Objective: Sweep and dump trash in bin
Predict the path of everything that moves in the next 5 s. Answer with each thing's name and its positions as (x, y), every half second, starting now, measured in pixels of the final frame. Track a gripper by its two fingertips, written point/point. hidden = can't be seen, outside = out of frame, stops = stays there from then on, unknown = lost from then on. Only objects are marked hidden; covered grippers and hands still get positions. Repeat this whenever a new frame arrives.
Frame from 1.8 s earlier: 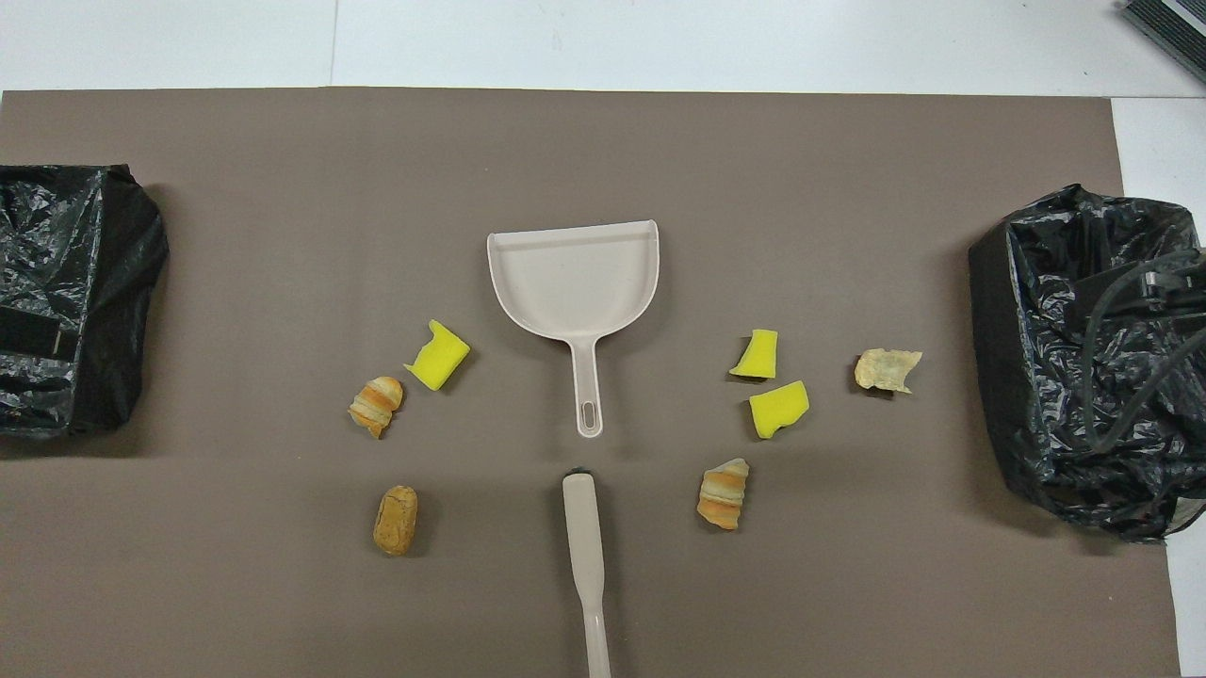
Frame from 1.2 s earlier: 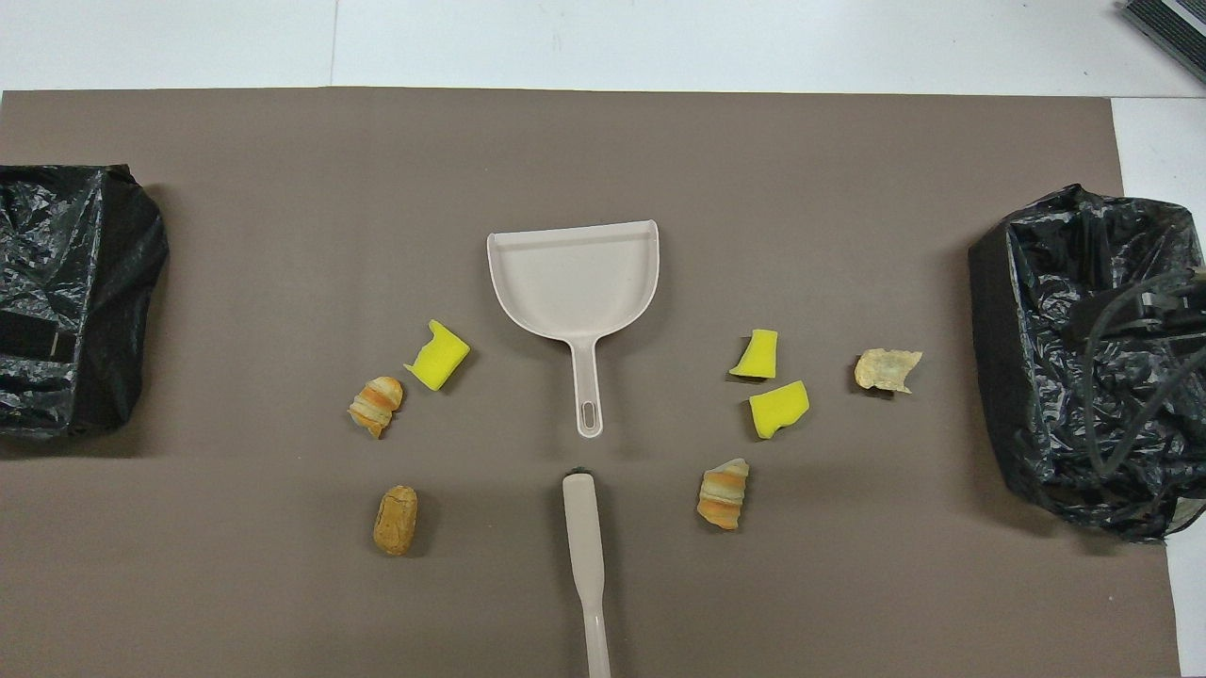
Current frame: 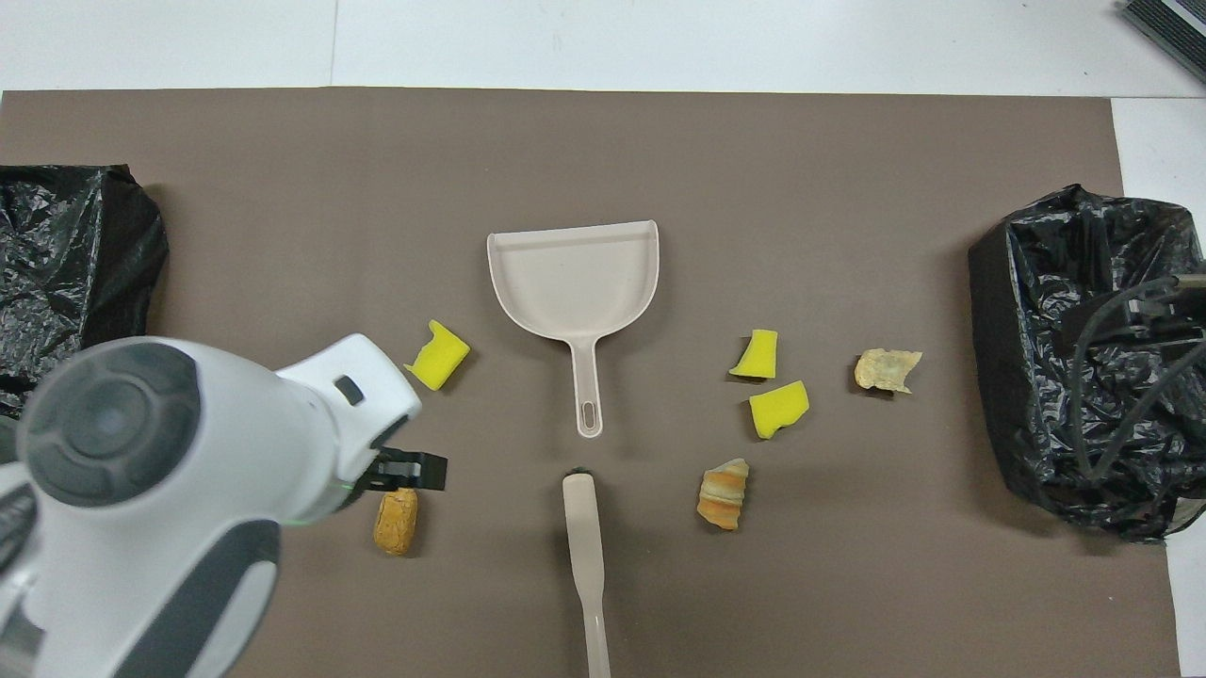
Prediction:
beige dustpan: (577, 301) (577, 301) (577, 301) (577, 301) (577, 301) (577, 301) (577, 301) (577, 301) (574, 304) (597, 285) (660, 256)
beige hand brush: (588, 578) (588, 578) (588, 578) (586, 578) (570, 554) (447, 517) (321, 494) (287, 527) (299, 452) (321, 378) (351, 332)
robot's left gripper: (421, 472)/(327, 466) (560, 573)/(477, 570) (623, 632)/(549, 631) (612, 652)/(567, 651) (579, 625)/(559, 622) (461, 586)/(439, 582) (333, 560)/(310, 563) (317, 583)/(294, 592) (327, 523)/(305, 529) (307, 429)/(288, 423) (315, 382)/(300, 370)
robot's right gripper: (1164, 349)/(1061, 345) (1140, 350)/(1039, 348) (1056, 339)/(960, 343) (946, 324)/(853, 321) (837, 322)/(752, 312) (761, 321)/(683, 309) (668, 365)/(593, 352) (615, 383)/(546, 379) (596, 382)/(569, 381) (604, 373)/(580, 376) (747, 316)/(726, 332)

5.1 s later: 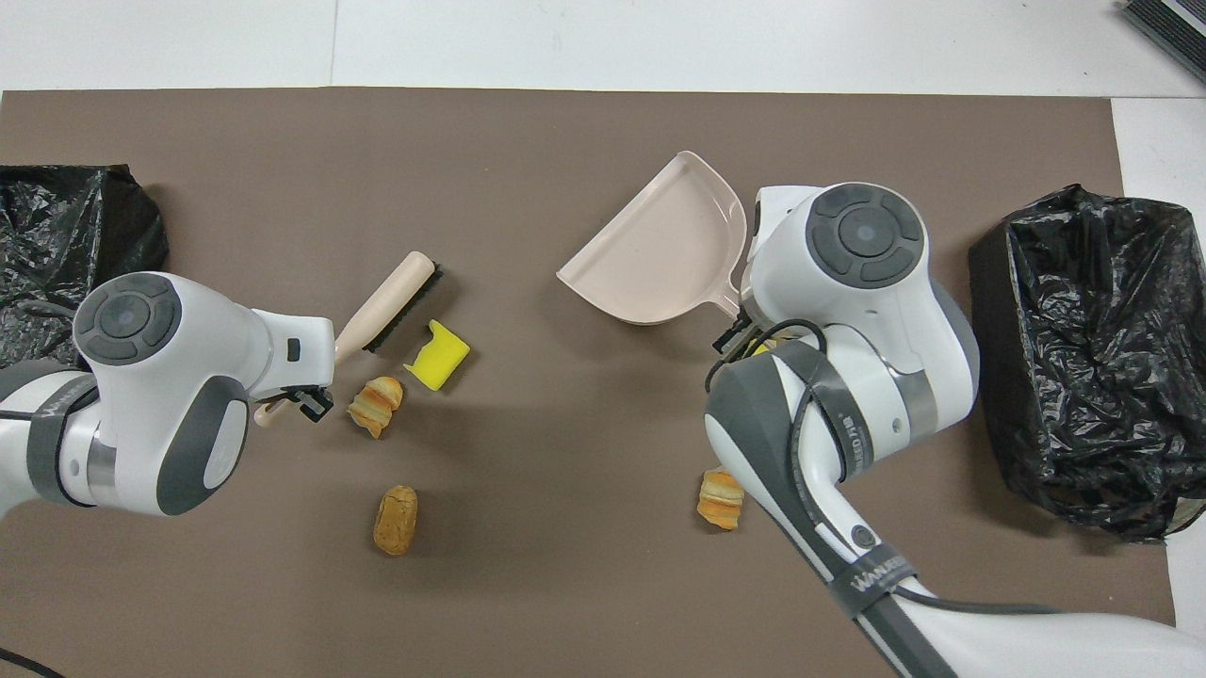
beige dustpan: (673, 256) (686, 306) (664, 374) (661, 408) (660, 429) (660, 429) (662, 429) stops
beige hand brush: (354, 331) (358, 405) (345, 479) (330, 534) (345, 558) (411, 515) (462, 470) (486, 463) (528, 469) (602, 508) (569, 565)
yellow sponge piece: (439, 356) (456, 402) (472, 427) (473, 428) (473, 428) (482, 422) (512, 408) (542, 402) (582, 395) (644, 380) (652, 379)
striped croissant piece: (377, 405) (375, 447) (377, 492) (377, 490) (388, 480) (430, 446) (481, 401) (511, 393) (546, 392) (596, 393) (612, 395)
brown oval bread roll: (396, 520) (396, 520) (398, 527) (398, 527) (411, 522) (458, 500) (506, 477) (515, 479) stops
robot's left gripper: (316, 385)/(302, 373) (309, 461)/(296, 446) (309, 540)/(292, 528) (321, 599)/(296, 602) (380, 616)/(359, 626) (451, 566)/(432, 577) (510, 517)/(492, 525) (519, 516)/(500, 523) (553, 522)/(534, 527) (653, 573)/(632, 573) (584, 643)/(561, 648)
robot's right gripper: (762, 310)/(744, 328) (789, 309)/(784, 333) (762, 364)/(760, 389) (747, 397)/(748, 423) (755, 408)/(757, 433) (757, 408)/(758, 433) stops

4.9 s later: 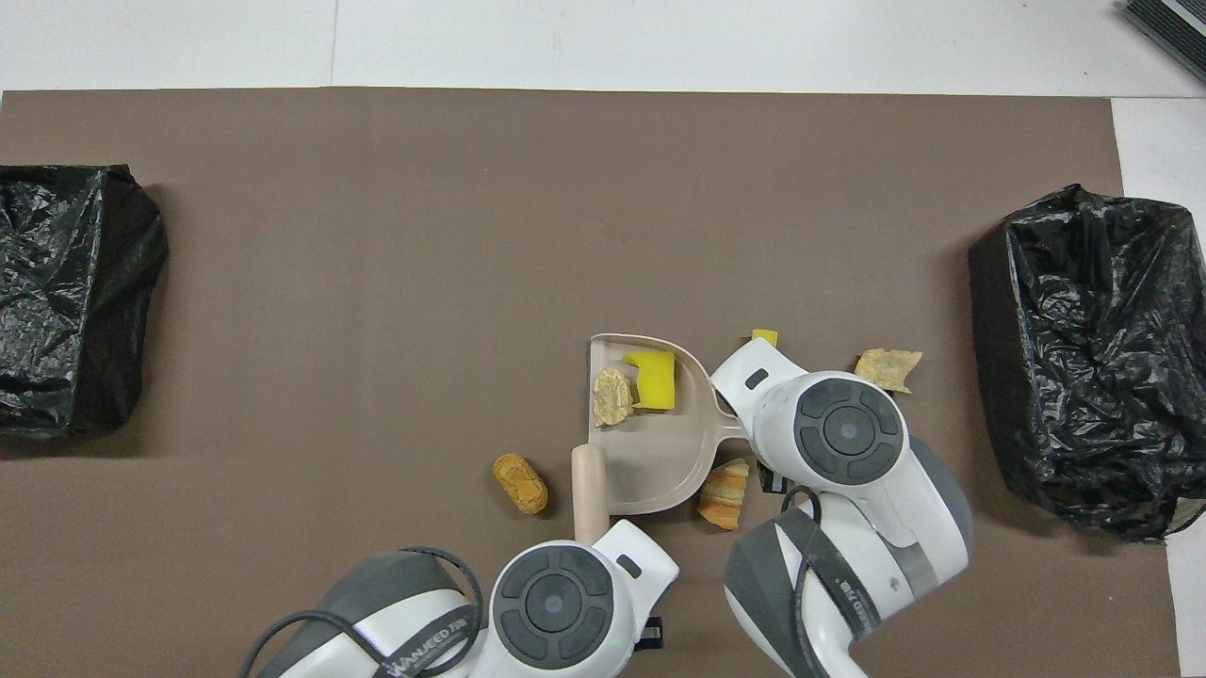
beige dustpan: (669, 424) (669, 424) (669, 424) (669, 424) (667, 424) (665, 419) (675, 406) (724, 389) (856, 367) (1001, 353) (1132, 358)
beige hand brush: (594, 559) (494, 581) (538, 528) (602, 518) (627, 556) (601, 609) (470, 581) (403, 524) (475, 563) (547, 609) (559, 628)
yellow sponge piece: (652, 379) (652, 379) (652, 379) (666, 379) (670, 377) (666, 373) (679, 356) (726, 336) (854, 314) (995, 299) (1123, 300)
striped croissant piece: (612, 395) (612, 395) (612, 395) (633, 400) (646, 404) (641, 403) (652, 391) (701, 374) (828, 353) (969, 339) (1097, 341)
brown oval bread roll: (520, 482) (520, 482) (557, 460) (625, 448) (659, 452) (637, 469) (648, 463) (701, 445) (837, 418) (983, 399) (1108, 402)
robot's left gripper: (613, 635)/(591, 636) (536, 649)/(516, 660) (578, 571)/(561, 583) (642, 575)/(622, 580) (658, 620)/(636, 622) outside (495, 668)/(470, 673) (423, 589)/(398, 593) (463, 605)/(440, 606) outside outside
robot's right gripper: (765, 412)/(764, 437) (765, 412)/(764, 437) (765, 412)/(763, 437) (764, 413)/(763, 438) (765, 415)/(763, 440) (760, 411)/(758, 436) (779, 389)/(779, 415) (832, 370)/(832, 397) (959, 346)/(964, 374) (1134, 324)/(1138, 353) outside

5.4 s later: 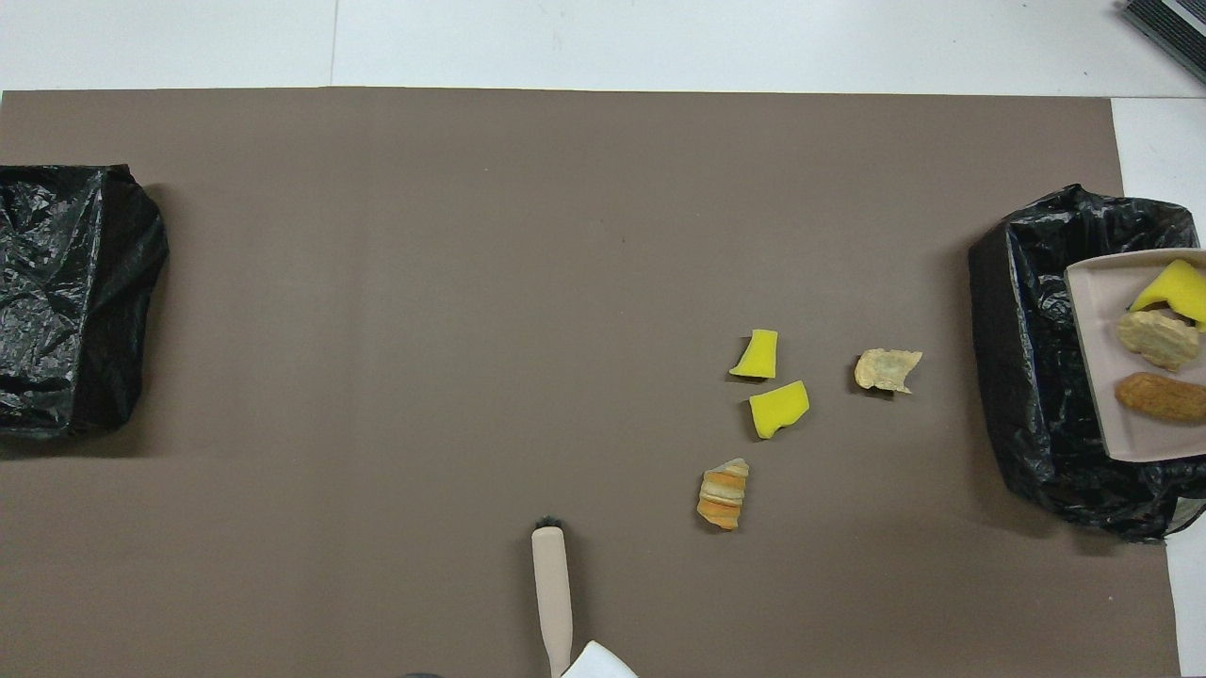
beige dustpan: (1197, 350) (1201, 363) (1199, 369) (1152, 359) (1022, 340) (864, 319) (750, 299) (662, 299) (599, 309) (574, 315) (577, 318)
yellow sponge piece: (1176, 290) (1122, 322) (1070, 346) (1076, 350) hidden hidden (1076, 350) stops
striped croissant piece: (1157, 337) (1107, 372) (1057, 401) (1057, 401) hidden hidden (1057, 401) stops
brown oval bread roll: (1163, 397) (1123, 422) (1068, 441) (1068, 441) (1068, 441) hidden (1068, 441) stops
robot's left gripper: outside (559, 631)/(483, 639) (406, 484)/(323, 488) (267, 426)/(167, 424) (159, 348)/(48, 345) (141, 322)/(28, 311) (123, 352)/(8, 342) (113, 353)/outside (114, 354)/outside (114, 355)/outside (100, 361)/outside
robot's right gripper: outside outside outside outside (1166, 331)/(1165, 361) (970, 361)/(956, 385) (818, 369)/(794, 383) (700, 383)/(673, 387) (597, 394)/(572, 395) (586, 390)/(561, 388) (600, 414)/(542, 411)

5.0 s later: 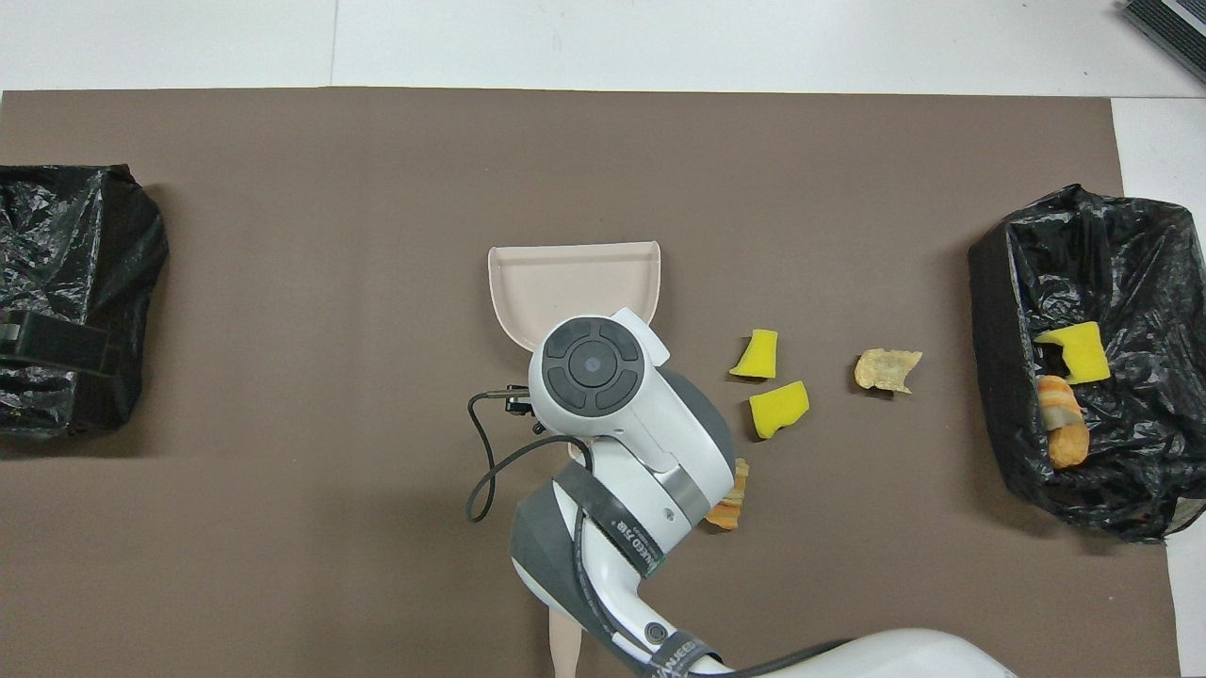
beige dustpan: (577, 318) (577, 318) (577, 318) (577, 318) (577, 318) (577, 318) (576, 319) (571, 330) (558, 392) (554, 454) (583, 494)
beige hand brush: (565, 631) (565, 631) (565, 631) (565, 631) (565, 631) (573, 629) (597, 623) (692, 607) (781, 525) (870, 445) (933, 409)
robot's left gripper: (103, 360)/outside (117, 367)/outside (366, 342)/(268, 330) (560, 389)/(479, 388) (604, 404)/(532, 406) (598, 403)/(536, 405) (596, 404)/(544, 406) (556, 423)/(532, 419) (469, 453)/(450, 434) (450, 501)/(441, 476) (493, 561)/(484, 536)
robot's right gripper: (597, 410)/(545, 407) (609, 508)/(530, 505) (615, 620)/(535, 617) outside/(527, 676) outside outside outside (698, 674)/(676, 670) (789, 604)/(766, 598) (875, 494)/(853, 492) (960, 448)/(938, 447)

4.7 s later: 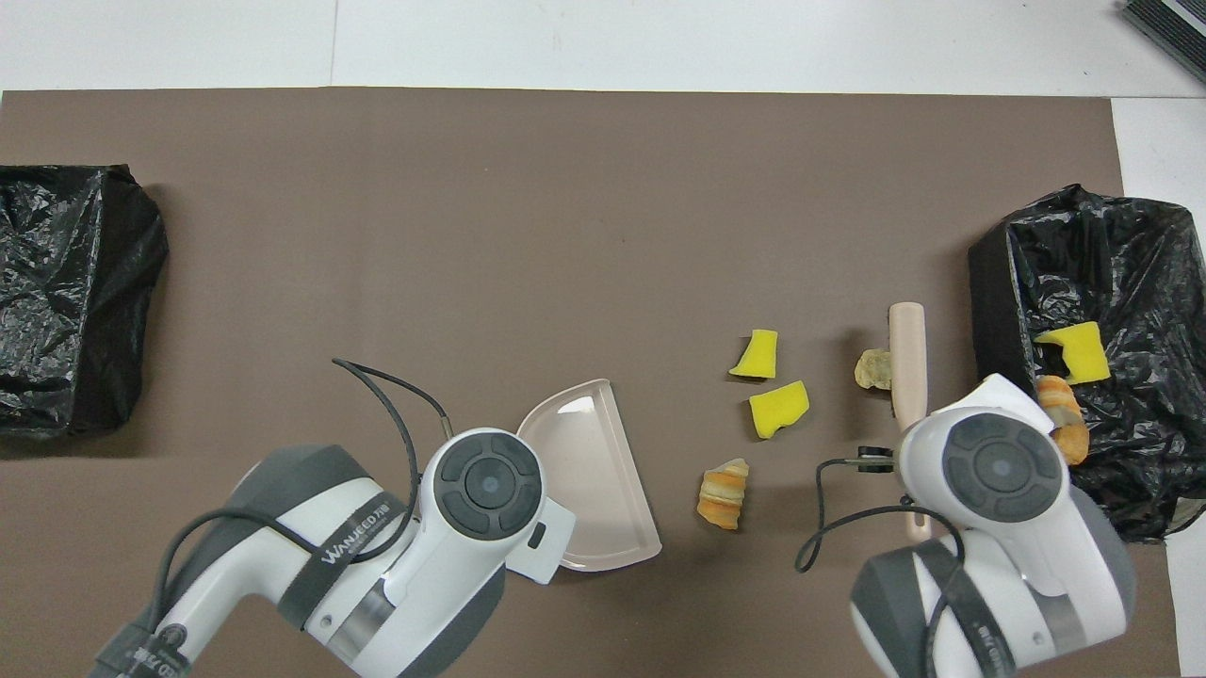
beige dustpan: (565, 484) (598, 503) (600, 507) (593, 507) stops
beige hand brush: (912, 412) (951, 406) (940, 405) (882, 408) (792, 438) (708, 487) (668, 506) (709, 503) (771, 520) (789, 504) (755, 502)
small yellow sponge piece: (757, 354) (757, 354) (757, 354) (757, 354) (725, 364) (657, 405) (615, 423) (638, 417) (656, 412) stops
yellow sponge piece: (778, 409) (778, 409) (778, 409) (771, 410) (704, 443) (657, 509) (636, 537) (629, 538) stops
pale pastry scrap: (886, 369) (886, 364) (876, 374) (832, 384) (744, 408) (653, 467) (612, 485) stops
striped croissant piece: (724, 493) (724, 493) (724, 493) (724, 493) (724, 493) hidden (686, 514) stops
robot's left gripper: (466, 529)/(459, 504) (512, 575)/(500, 552) (512, 578)/(499, 555) (507, 580)/(494, 558) (500, 585)/(487, 563) (499, 584)/(485, 561) (496, 582)/(482, 559) stops
robot's right gripper: (924, 459)/(902, 458) (969, 448)/(948, 449) (979, 445)/(958, 450) (904, 443)/(885, 448) (812, 474)/(792, 476) (731, 530)/(712, 533) (687, 551)/(668, 558) (741, 533)/(722, 541) (802, 565)/(782, 573) (822, 540)/(802, 546) (777, 543)/(758, 549)

